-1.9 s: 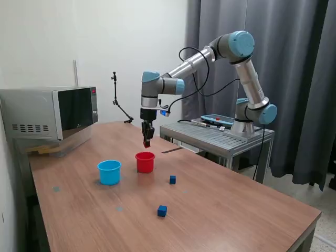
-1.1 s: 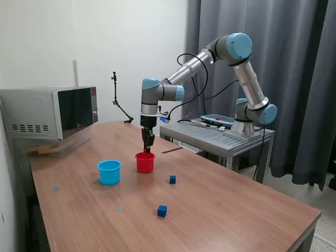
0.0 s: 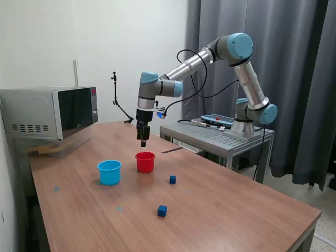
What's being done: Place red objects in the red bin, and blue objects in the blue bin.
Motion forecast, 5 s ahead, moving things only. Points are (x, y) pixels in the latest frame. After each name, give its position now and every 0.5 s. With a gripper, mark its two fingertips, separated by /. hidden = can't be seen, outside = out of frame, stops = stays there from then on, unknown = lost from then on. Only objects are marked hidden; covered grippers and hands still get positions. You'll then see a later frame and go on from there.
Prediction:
gripper: (139, 140)/(143, 147) (140, 140)/(145, 147) (144, 139)/(150, 146) (150, 140)/(156, 147) (163, 145)/(167, 152) (166, 147)/(170, 153) (171, 150)/(173, 157) (172, 156)/(173, 163) (172, 164)/(174, 172) (173, 169)/(175, 178) (174, 174)/(176, 183)

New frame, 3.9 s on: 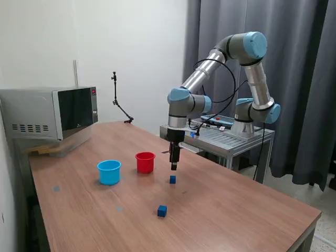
blue cube: (173, 180) (173, 180) (173, 180) (173, 180) (172, 180) (172, 179) (170, 177) (165, 172) (158, 162) (149, 155) (140, 147)
gripper: (172, 162)/(174, 170) (173, 169)/(175, 177) (174, 174)/(176, 182) (173, 174)/(176, 184) (173, 181)/(173, 181) (172, 179)/(172, 179) (171, 178)/(171, 178) (166, 173)/(166, 173) (158, 163)/(158, 163) (152, 154)/(152, 154) (140, 146)/(140, 146)

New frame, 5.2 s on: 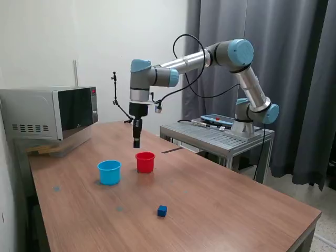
blue cube: (136, 144) (127, 146) (118, 147) (115, 152) (112, 158) (109, 162) hidden hidden hidden hidden hidden
gripper: (137, 145)/(137, 145) (128, 146)/(128, 146) (119, 148)/(119, 148) (112, 152)/(112, 152) (110, 159)/(110, 159) (110, 163)/(110, 163) (112, 157)/(107, 165) (112, 157)/(108, 165) (112, 155)/(108, 163) (117, 151)/(115, 159) (123, 151)/(124, 158)

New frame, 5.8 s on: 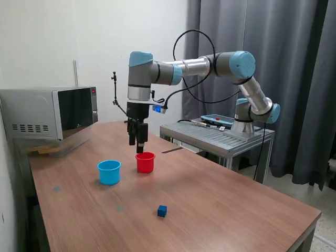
gripper: (133, 146)/(140, 153) (138, 134)/(148, 139) (147, 134)/(161, 140) (156, 140)/(174, 146) (155, 150)/(176, 155) (148, 159)/(172, 163) (147, 171)/(171, 175) (147, 184)/(172, 189) (153, 201)/(178, 204) (155, 207)/(180, 209) (153, 207)/(177, 209)

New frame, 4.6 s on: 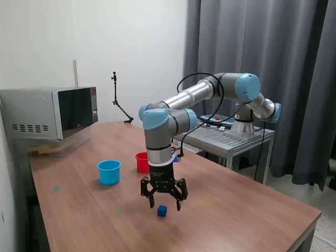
blue cube: (162, 211) (162, 211) (164, 212) (166, 212) (165, 210) (160, 197) (154, 182) (143, 164) (131, 147) (123, 135) (117, 129)
gripper: (154, 207)/(179, 209) (153, 207)/(177, 209) (154, 208)/(178, 210) (167, 213)/(167, 213) (166, 211)/(166, 211) (162, 198)/(162, 198) (156, 183)/(156, 183) (145, 167)/(145, 167) (133, 149)/(133, 149) (124, 137)/(124, 137) (117, 131)/(117, 131)

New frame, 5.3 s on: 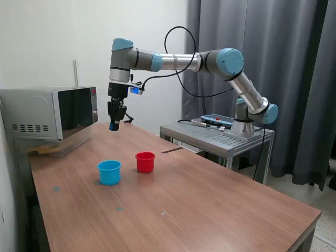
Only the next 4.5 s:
blue cube: (113, 127) (112, 132) (111, 137) (109, 144) (109, 155) (110, 160) hidden hidden hidden hidden
gripper: (114, 129)/(114, 129) (112, 127)/(112, 127) (110, 133)/(110, 133) (111, 147)/(111, 147) (109, 157)/(109, 157) (111, 162)/(111, 162) (111, 163)/(111, 163) (111, 163)/(111, 163) (109, 159)/(112, 163) (108, 155)/(113, 162)

